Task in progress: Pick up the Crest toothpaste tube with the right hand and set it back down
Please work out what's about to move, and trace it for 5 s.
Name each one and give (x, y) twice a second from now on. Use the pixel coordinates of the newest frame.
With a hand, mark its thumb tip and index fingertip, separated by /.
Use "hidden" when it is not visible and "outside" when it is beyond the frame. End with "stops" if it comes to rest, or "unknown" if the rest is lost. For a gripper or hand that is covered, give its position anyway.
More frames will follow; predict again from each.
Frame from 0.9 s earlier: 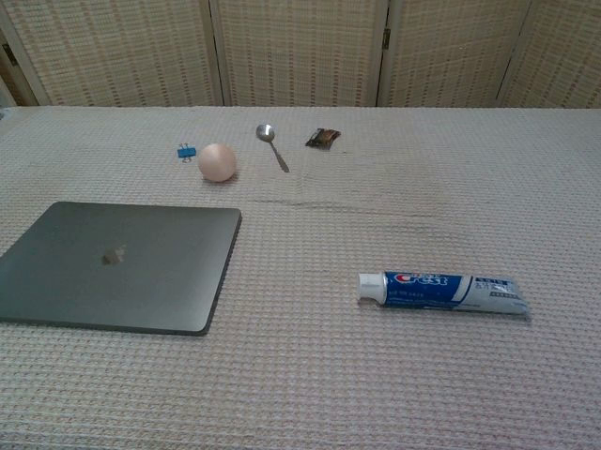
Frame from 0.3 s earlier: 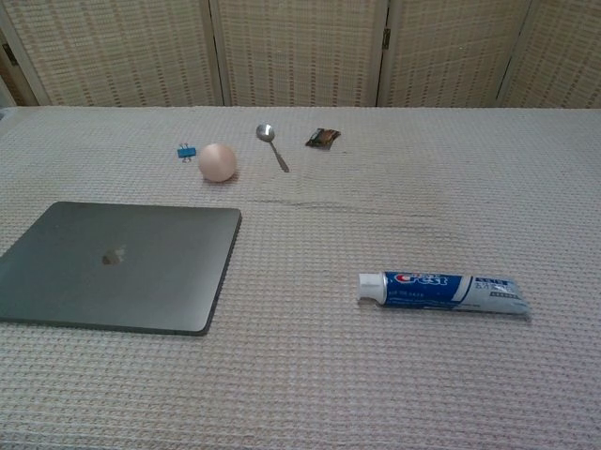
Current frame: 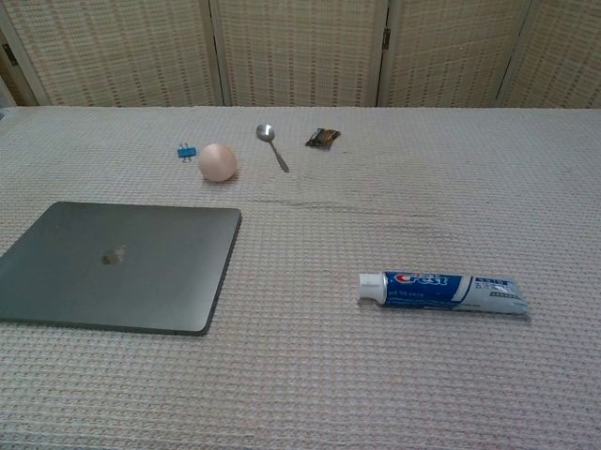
Crest toothpaste tube: (441, 292) (441, 292) (441, 292) (419, 283) (419, 283) (419, 282) (418, 280) (417, 259) (369, 194) (314, 157) (281, 159)
left robot hand: outside outside outside outside outside outside outside outside (78, 148)/(86, 14) (117, 153)/(120, 22) (163, 163)/(158, 37)
right robot hand: outside (573, 278)/(512, 167) (493, 300)/(431, 207) (463, 287)/(407, 202) (439, 308)/(380, 242) (424, 297)/(390, 265) (418, 295)/(393, 271) (407, 270)/(384, 245) (358, 204)/(335, 176) (303, 165)/(282, 134) (268, 166)/(251, 134)

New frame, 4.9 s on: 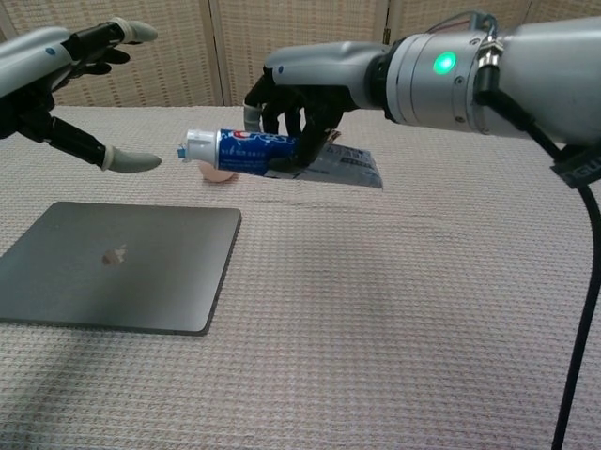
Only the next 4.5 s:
Crest toothpaste tube: (283, 157) (273, 167) (270, 174) (270, 179) (267, 185) (268, 189) (266, 193) (309, 190) (379, 190) (421, 215)
left robot hand: (159, 161)/(155, 35) (180, 169)/(172, 48) (190, 172)/(180, 58) (185, 167)/(172, 61) (176, 164)/(161, 59) (164, 149)/(150, 45) (164, 130)/(159, 38) (136, 122)/(136, 31) (91, 126)/(90, 26) (68, 144)/(69, 49)
right robot hand: (269, 164)/(253, 132) (260, 173)/(244, 142) (256, 181)/(241, 148) (255, 186)/(241, 151) (250, 192)/(236, 156) (250, 195)/(235, 161) (249, 199)/(234, 166) (292, 195)/(276, 164) (361, 195)/(345, 169) (406, 222)/(387, 198)

